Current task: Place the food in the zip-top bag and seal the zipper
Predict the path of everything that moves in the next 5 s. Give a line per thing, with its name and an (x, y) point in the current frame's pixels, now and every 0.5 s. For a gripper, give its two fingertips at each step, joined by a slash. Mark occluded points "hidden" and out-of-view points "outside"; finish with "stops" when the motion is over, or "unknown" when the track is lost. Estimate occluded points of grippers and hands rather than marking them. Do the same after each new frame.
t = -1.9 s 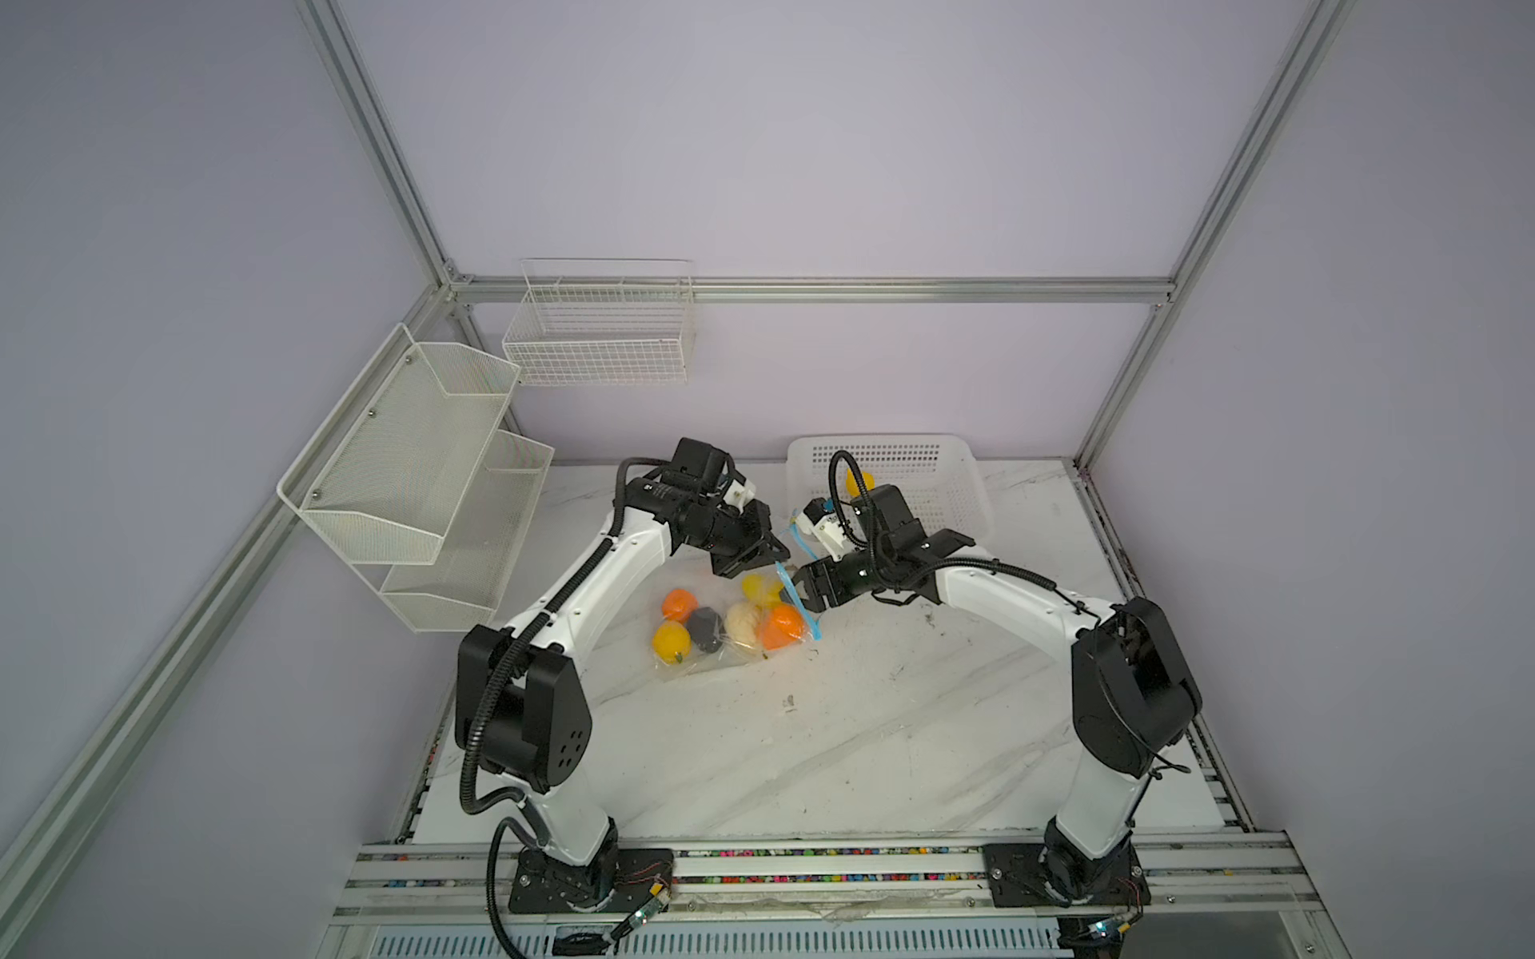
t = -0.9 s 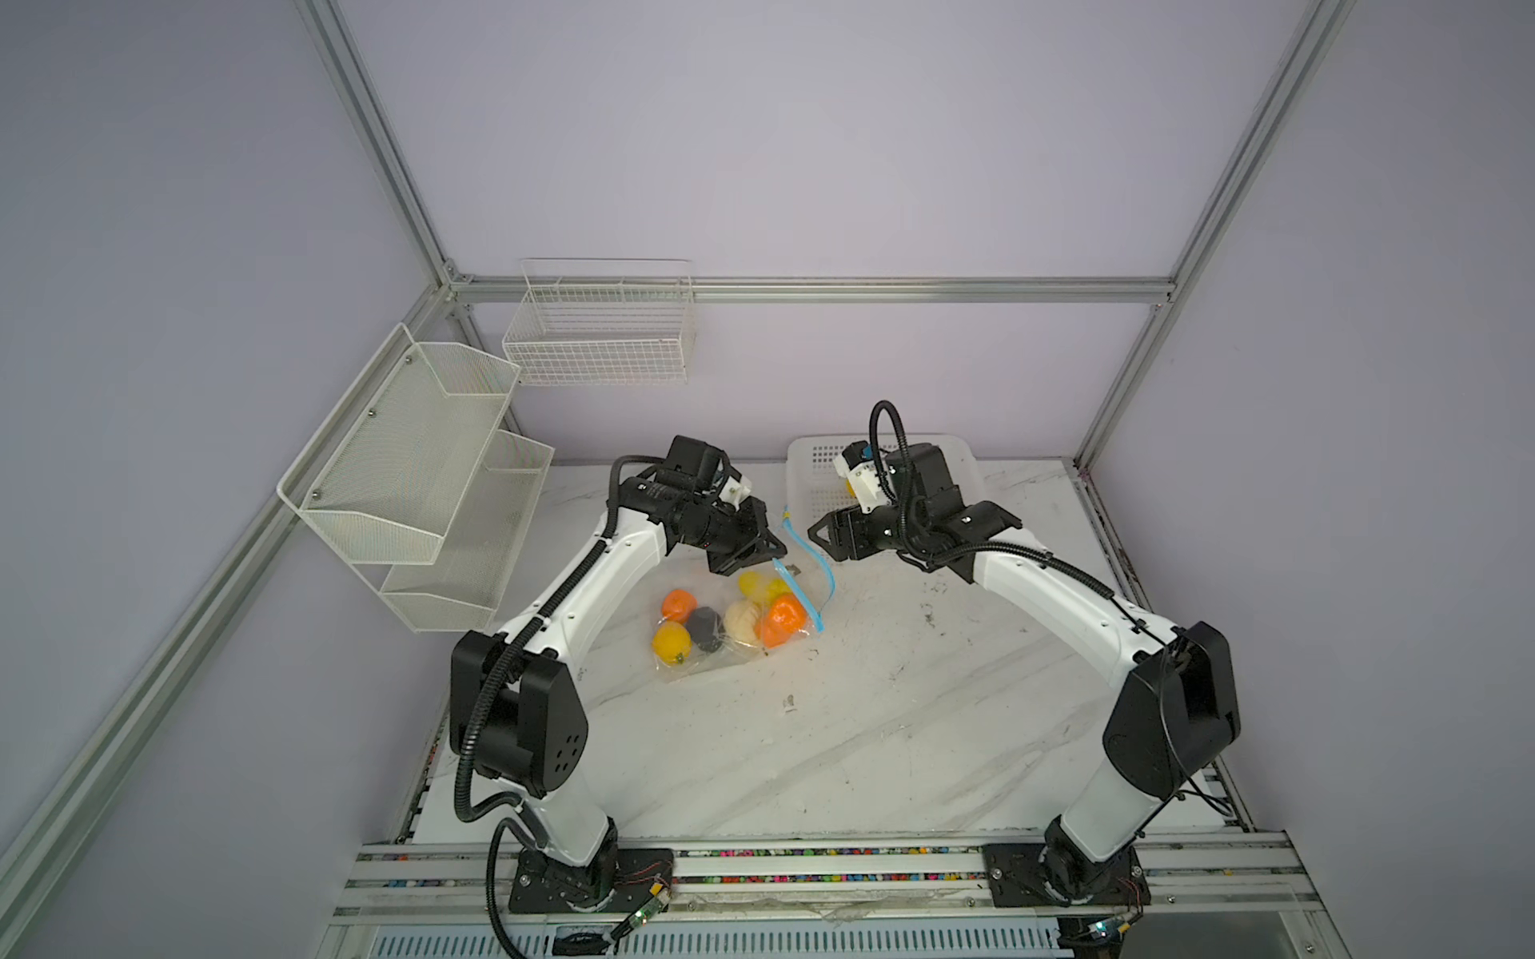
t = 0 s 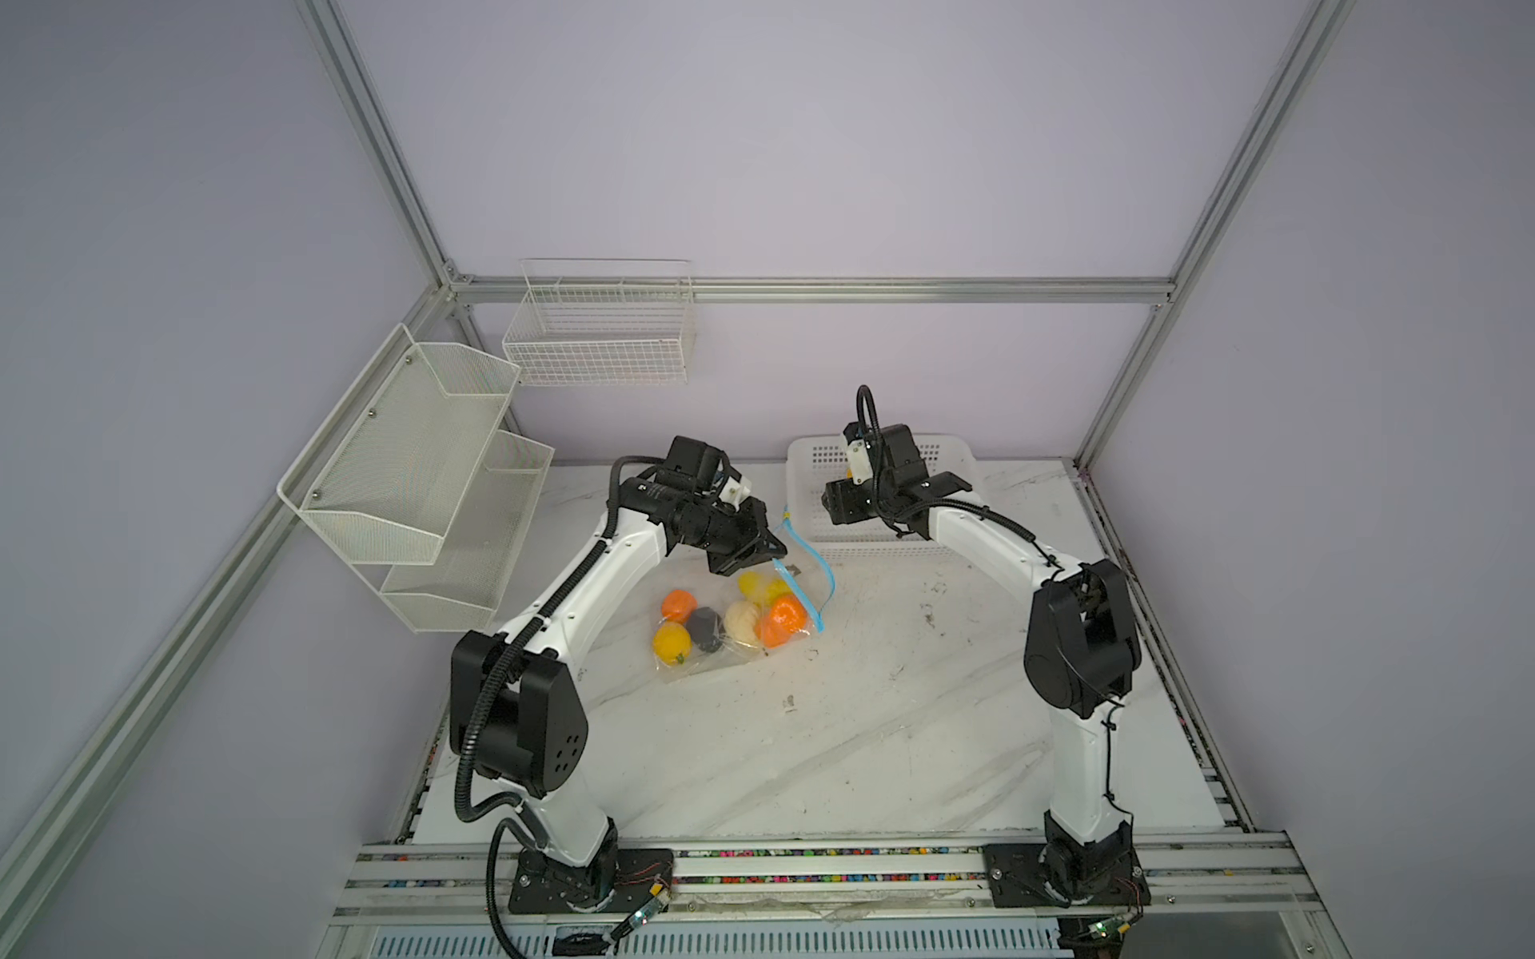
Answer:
robot's right gripper: (826, 499)/(860, 491) (838, 496)/(872, 488) (846, 483)/(879, 478) (842, 480)/(880, 475) (842, 481)/(881, 478) (841, 485)/(878, 483) (844, 479)/(875, 478) stops

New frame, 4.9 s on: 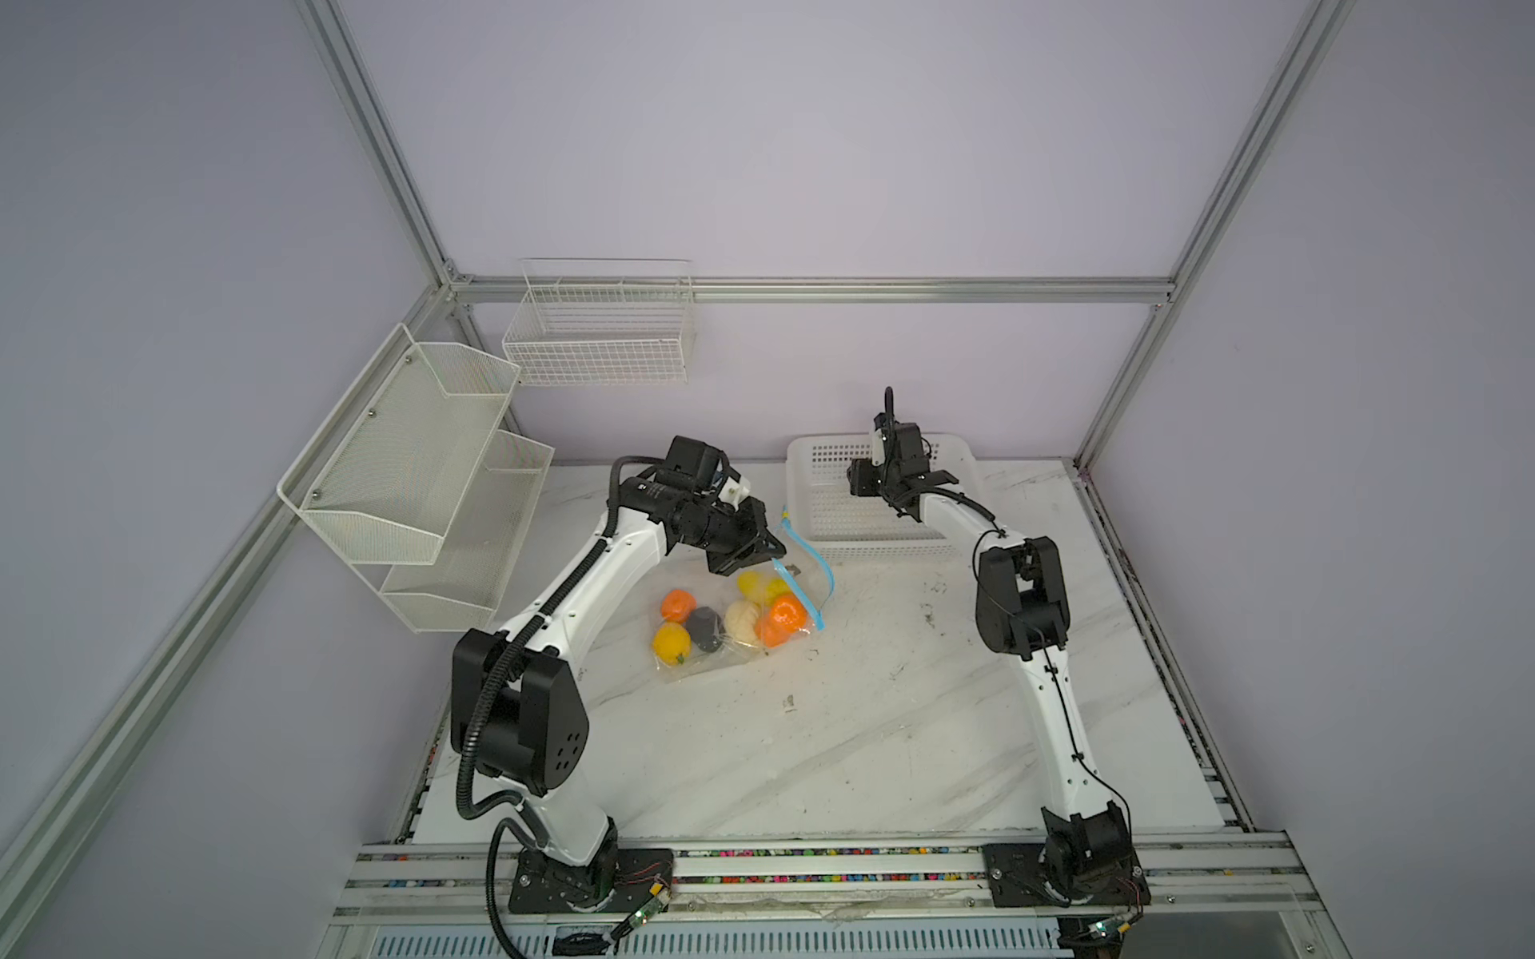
golden yellow fruit: hidden hidden (858, 482) (845, 506) (832, 528) (820, 550) (808, 559) (799, 564) (792, 567) (768, 574) (751, 578)
robot's right gripper: (849, 472)/(876, 471) (848, 475)/(874, 473) (851, 475)/(877, 473) (836, 508)/(861, 503) (808, 540)/(828, 530) (803, 560)/(821, 550) (792, 567)/(809, 558) (780, 567)/(797, 558) (772, 572)/(792, 563) (772, 570)/(796, 560) (807, 540)/(840, 533)

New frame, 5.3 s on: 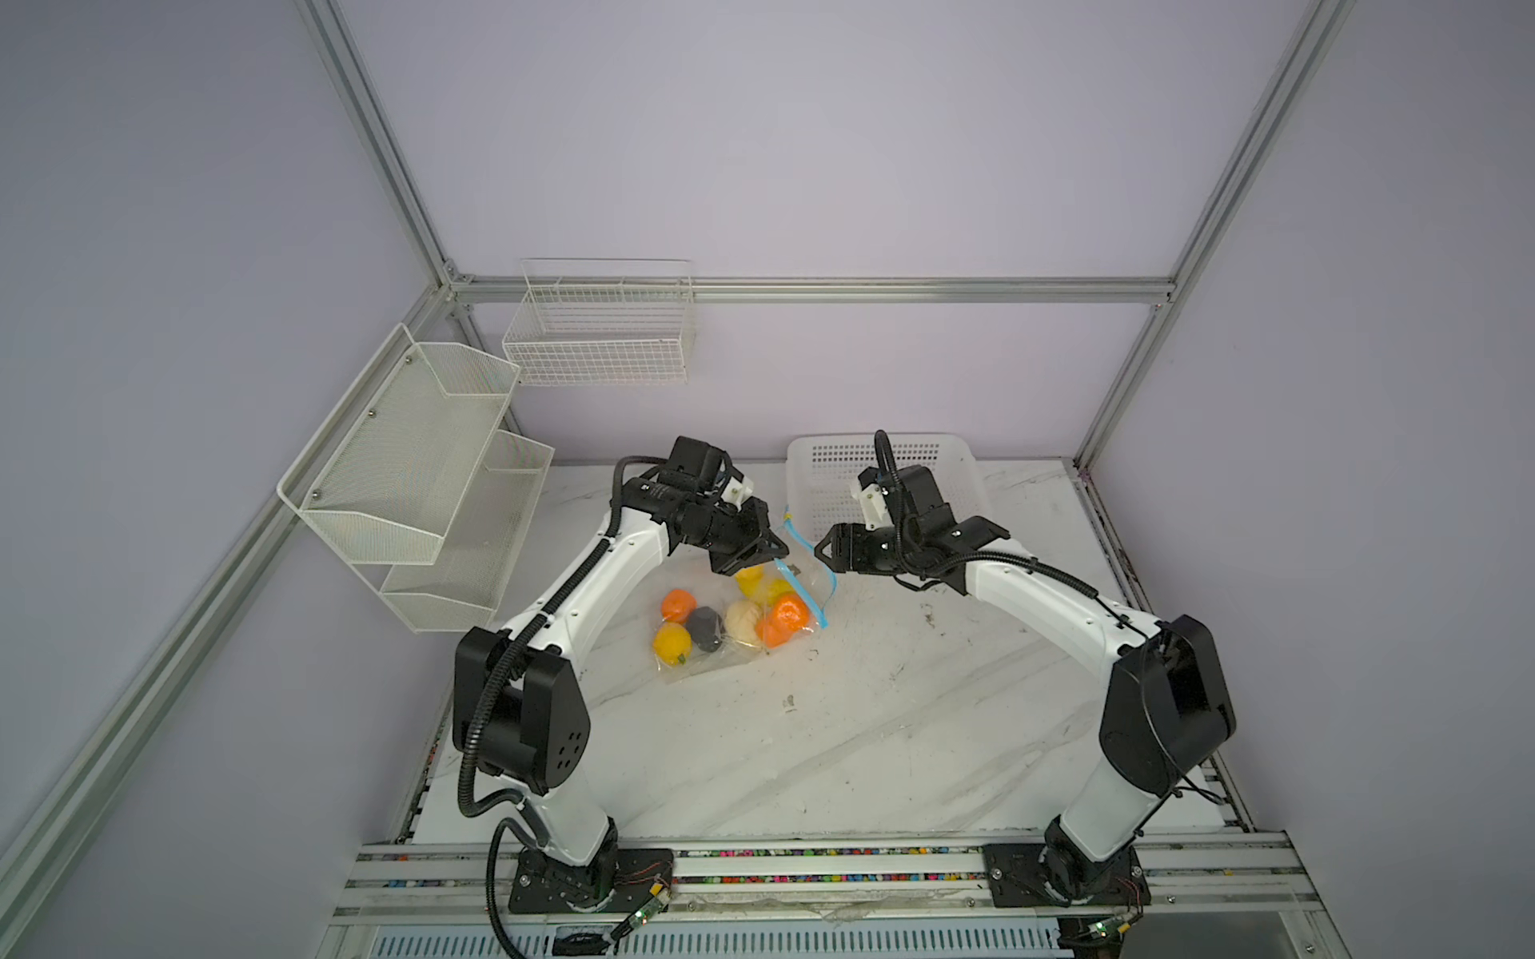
clear zip-top bag with blue zipper: (744, 604) (744, 604) (741, 602) (748, 593) (766, 569) (783, 542) (789, 538) (786, 551) (779, 556) stops
golden yellow fruit: (751, 578) (751, 578) (751, 578) (753, 572) (752, 564) (765, 549) (783, 551) (780, 571) (775, 571) stops
round orange fruit: (679, 604) (679, 604) (679, 604) (692, 603) (725, 600) (766, 593) (778, 601) (766, 617) stops
yellow lemon: (672, 643) (672, 643) (672, 643) (690, 643) (734, 636) (780, 616) (786, 619) (771, 638) stops
dark avocado: (705, 628) (705, 628) (705, 628) (720, 625) (755, 613) (779, 604) hidden (792, 617) stops
beige round food: (744, 623) (744, 623) (744, 623) (751, 614) (775, 597) (800, 578) (806, 584) (799, 599) stops
orange bell pepper: (782, 621) (782, 621) (779, 621) (783, 610) (787, 585) (796, 565) (803, 572) (789, 585) (767, 580) (749, 578) (741, 578)
robot's left gripper: (787, 552)/(788, 551) (787, 552)/(788, 551) (787, 553)/(788, 552) (780, 547)/(781, 547) (766, 525)/(767, 524) (757, 515)/(758, 515) (758, 499)/(759, 499) stops
robot's right gripper: (818, 551)/(850, 554) (811, 574)/(827, 580) (810, 578)/(814, 580) (805, 563)/(806, 563) (797, 508)/(798, 509) (800, 485)/(801, 485) (817, 479)/(819, 479) (811, 500)/(814, 500) (819, 497)/(849, 483) (833, 576)/(857, 553) (804, 579)/(827, 556)

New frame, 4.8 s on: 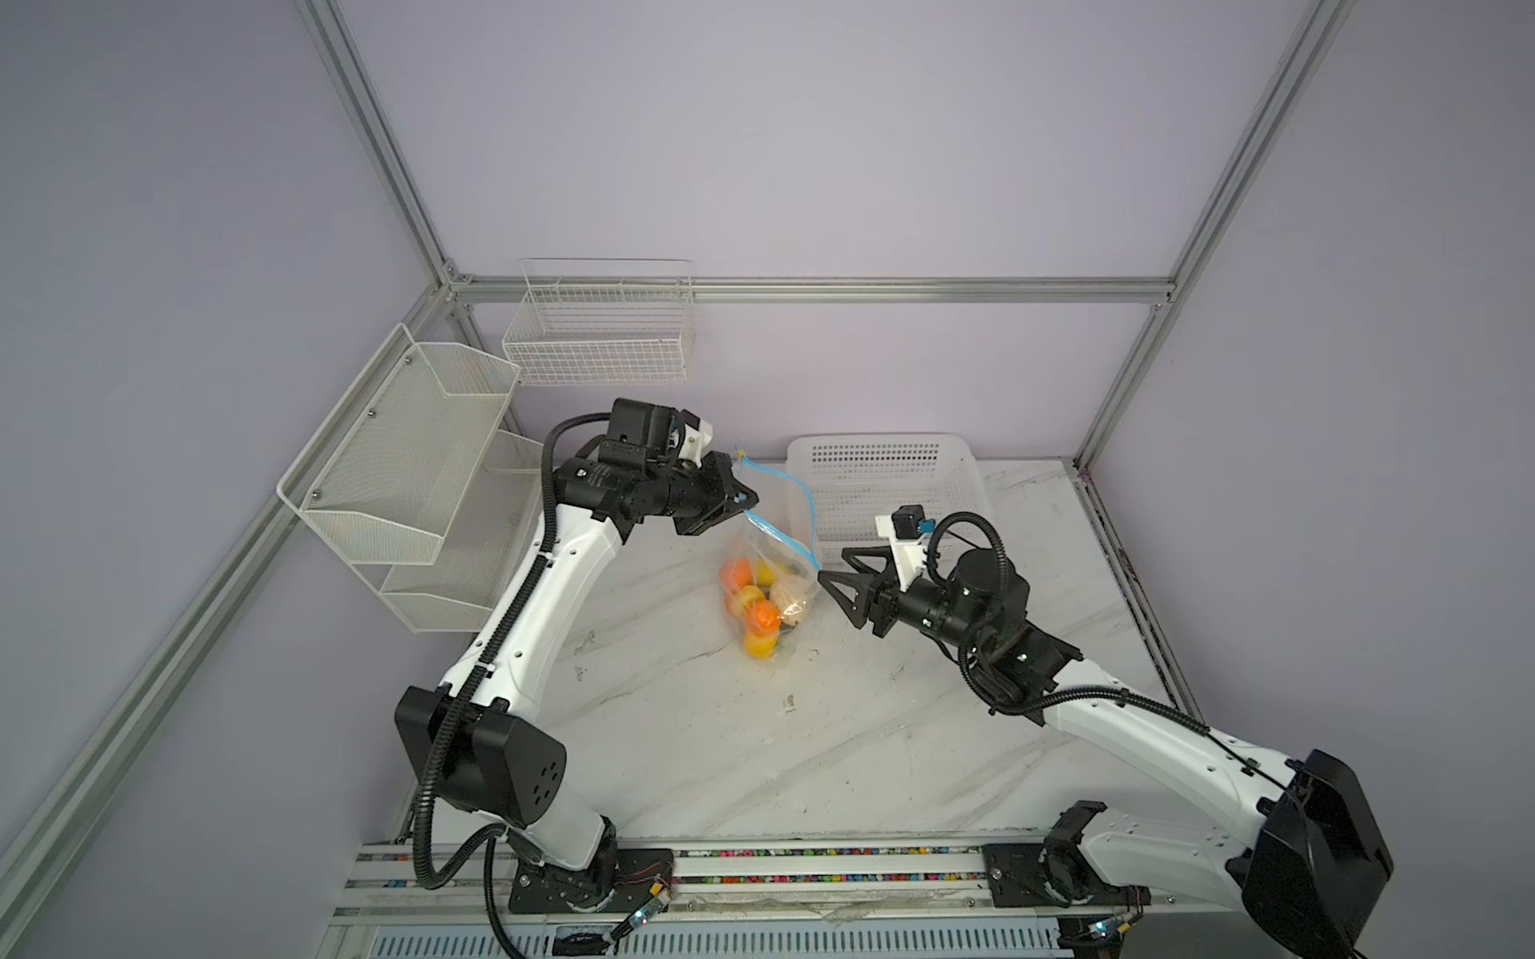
clear zip-top bag with blue zipper: (772, 559) (770, 559) (770, 559) (766, 560) (779, 573) (792, 569) (801, 568) stops
golden yellow fruit: (765, 573) (765, 573) (765, 573) (764, 572) hidden (796, 573) (806, 577) stops
round orange fruit: (763, 619) (763, 619) (763, 619) (758, 620) (768, 631) (794, 625) (810, 625) stops
yellow lemon: (760, 640) (760, 640) (760, 640) (760, 642) (778, 660) (808, 651) stops
dark avocado: (782, 619) (782, 619) (782, 619) hidden (815, 652) (824, 629) (834, 622) stops
beige round food: (789, 597) (789, 597) (789, 597) (785, 598) (799, 611) (819, 600) (829, 596) stops
orange bell pepper: (741, 578) (741, 578) (741, 578) (738, 578) (758, 596) (771, 595) stops
pale yellow potato: (748, 599) (748, 599) (748, 599) (745, 599) hidden (789, 604) stops
robot's left gripper: (756, 499)/(757, 499) (754, 498)/(755, 497) (751, 497)/(752, 496) (746, 498)/(747, 497) (700, 496)/(732, 477) (661, 485)/(702, 485) (698, 534)/(732, 557) (697, 510)/(717, 536) (712, 504)/(722, 528) stops
robot's right gripper: (820, 575)/(843, 554) (799, 559)/(819, 541) (797, 560)/(814, 545) (799, 550)/(801, 548) (794, 521)/(795, 519) (818, 507)/(819, 505) (849, 519)/(850, 517) stops

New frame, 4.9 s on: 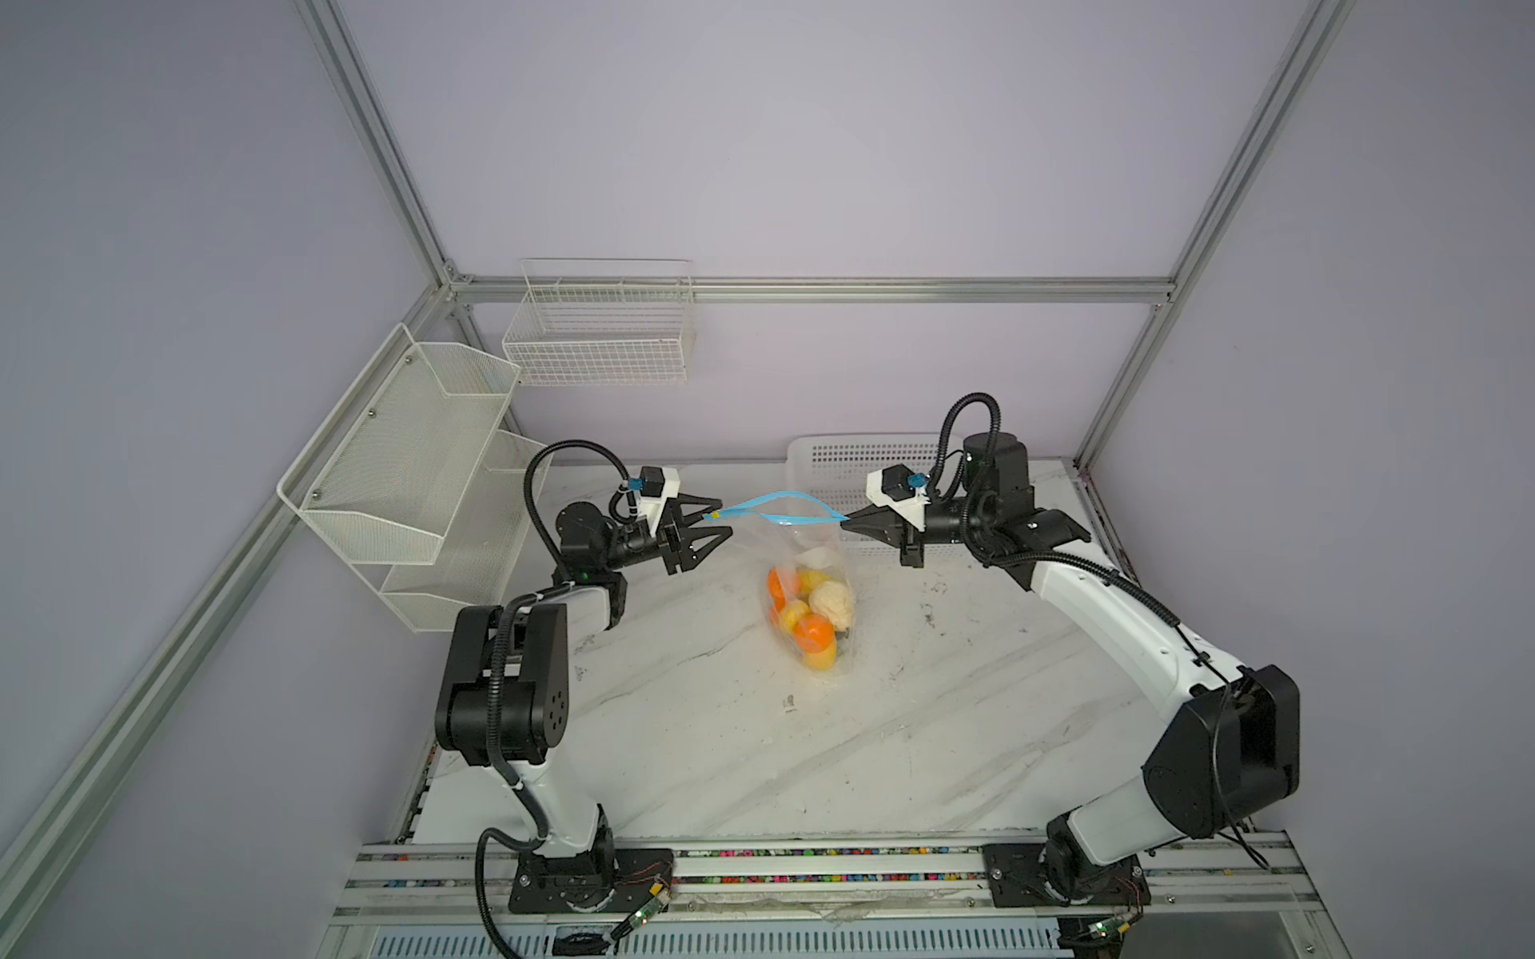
clear zip-top bag with blue zipper: (803, 575) (803, 575) (802, 574) (793, 568) (799, 564) (835, 572) (868, 589) (862, 593) (853, 602) (842, 614) (835, 614)
golden yellow fruit: (811, 583) (811, 583) (807, 583) (787, 587) (781, 593) (818, 601) (854, 611) (839, 619) (823, 628) (811, 635) (804, 635)
round orange fruit: (813, 633) (813, 633) (814, 632) (818, 627) (836, 616) (882, 615) (918, 627) (908, 626) (895, 630) (883, 636) (876, 639)
yellow lemon: (818, 652) (818, 652) (818, 651) (821, 643) (825, 632) (852, 632) (888, 645) (879, 648) (866, 655) (854, 662) (847, 663)
dark avocado: (837, 633) (837, 633) (831, 629) (805, 614) (802, 613) (838, 619) (873, 631) (859, 635) (845, 643) (833, 650) (826, 650)
beige round food: (832, 604) (832, 604) (830, 603) (820, 596) (824, 586) (862, 589) (893, 603) (880, 605) (865, 611) (853, 619) (847, 620)
orange bell pepper: (779, 590) (779, 590) (777, 591) (762, 603) (768, 626) (814, 639) (848, 647) (840, 655) (828, 666) (817, 676) (810, 676)
pale yellow potato: (794, 614) (794, 614) (792, 615) (787, 620) (783, 624) (800, 627) (833, 637) (819, 647) (804, 658) (793, 667) (786, 666)
robot's left gripper: (721, 505)/(731, 531) (724, 513)/(731, 535) (727, 524)/(728, 527) (721, 507)/(722, 508) (732, 518)/(733, 519) (768, 543)/(768, 544) (798, 569)/(799, 570) (798, 563)/(799, 564) (797, 560)/(797, 561) (788, 567)/(788, 569) (782, 561)/(782, 563)
robot's right gripper: (843, 525)/(843, 522) (843, 524)/(843, 522) (844, 522)/(844, 520) (845, 520)/(845, 518) (856, 497)/(856, 495) (883, 501)/(884, 499) (885, 539)/(892, 520) (880, 508)/(905, 442) (831, 548)/(838, 484) (796, 562)/(791, 514) (790, 564)/(786, 534)

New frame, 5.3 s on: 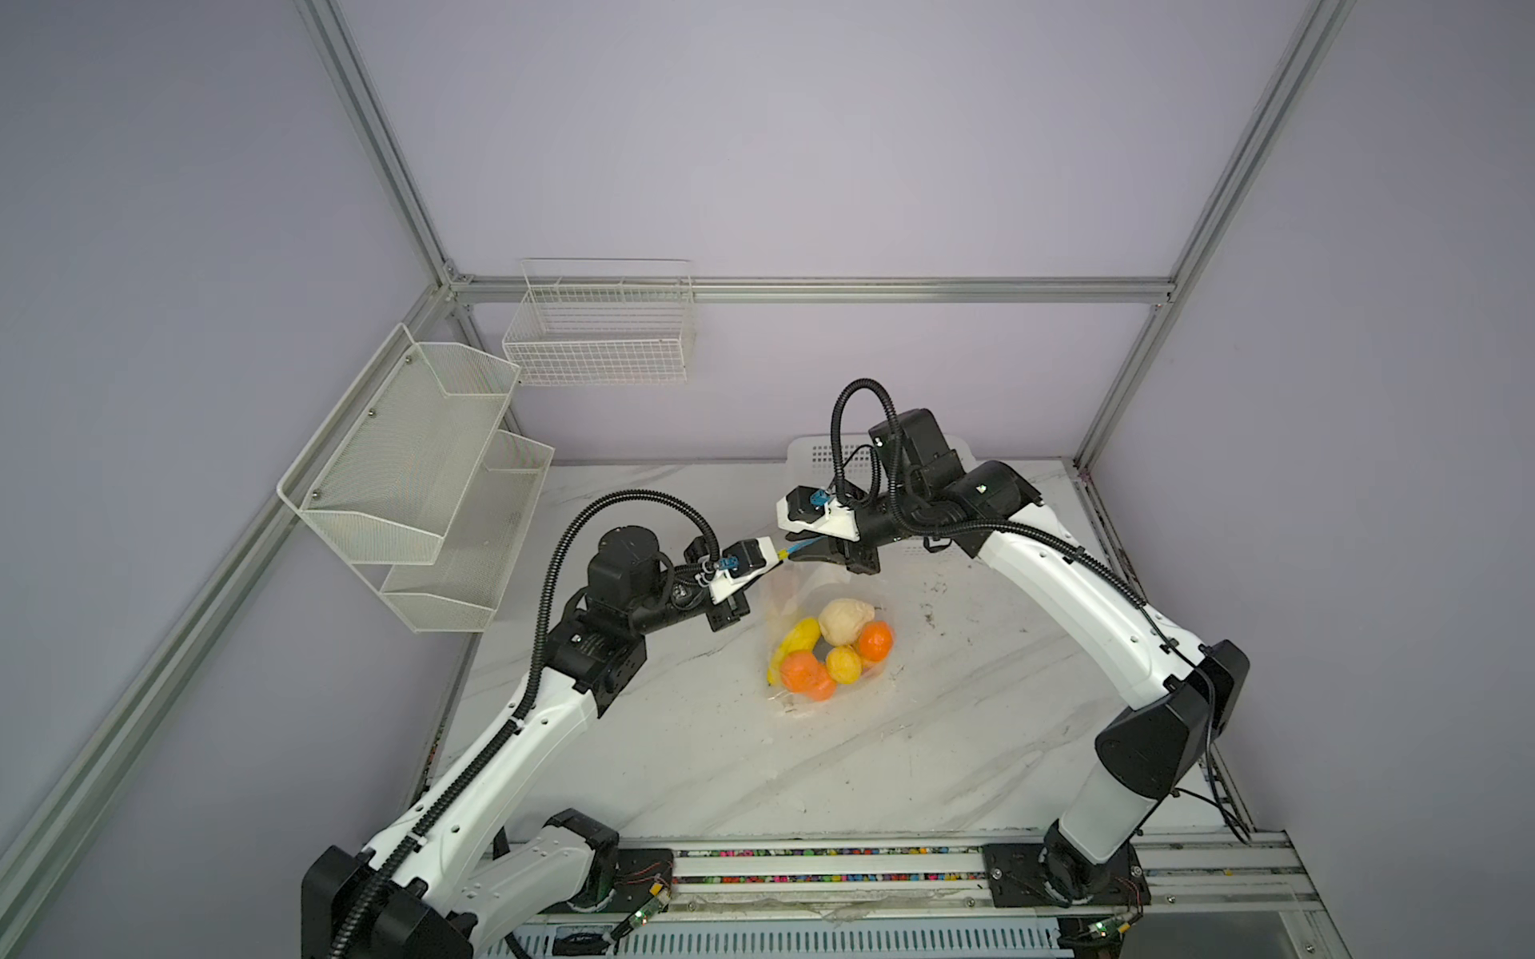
clear zip-top bag with blue zipper: (832, 614) (830, 614) (830, 614) (830, 614) (830, 614) (827, 614) (825, 613) (821, 612) (814, 614) (805, 614) (794, 614)
golden yellow fruit: (801, 635) (801, 633) (801, 633) (801, 633) (801, 633) (800, 633) (798, 633) (795, 633) (787, 635) (779, 635) (770, 633)
round orange fruit: (873, 640) (873, 640) (873, 640) (873, 640) (873, 640) (870, 640) (865, 640) (862, 640) (855, 640) (846, 640) (837, 643)
yellow lemon: (844, 664) (842, 664) (842, 664) (842, 664) (842, 664) (839, 664) (837, 664) (833, 665) (826, 667) (817, 667) (806, 667)
dark avocado: (823, 650) (820, 650) (820, 650) (820, 650) (820, 650) (819, 648) (817, 647) (814, 648) (809, 650) (800, 650) (789, 650)
beige round food: (844, 621) (844, 621) (844, 621) (844, 621) (844, 621) (843, 620) (841, 619) (838, 619) (831, 619) (822, 621) (813, 621)
orange bell pepper: (806, 676) (803, 674) (803, 674) (803, 674) (803, 674) (801, 674) (798, 674) (795, 674) (787, 674) (778, 676) (767, 674)
pale yellow potato: (782, 664) (779, 664) (779, 664) (779, 664) (779, 664) (777, 664) (774, 664) (771, 664) (763, 664) (755, 664) (744, 659)
robot's left gripper: (779, 560)/(780, 561) (774, 556)/(777, 563) (771, 556)/(774, 561) (771, 557)/(772, 559) (771, 554)/(772, 556) (771, 553)/(772, 554) (771, 550)/(772, 552) (769, 549)/(770, 550) (765, 546)/(766, 547) (756, 545)/(757, 546) (740, 540)/(741, 542)

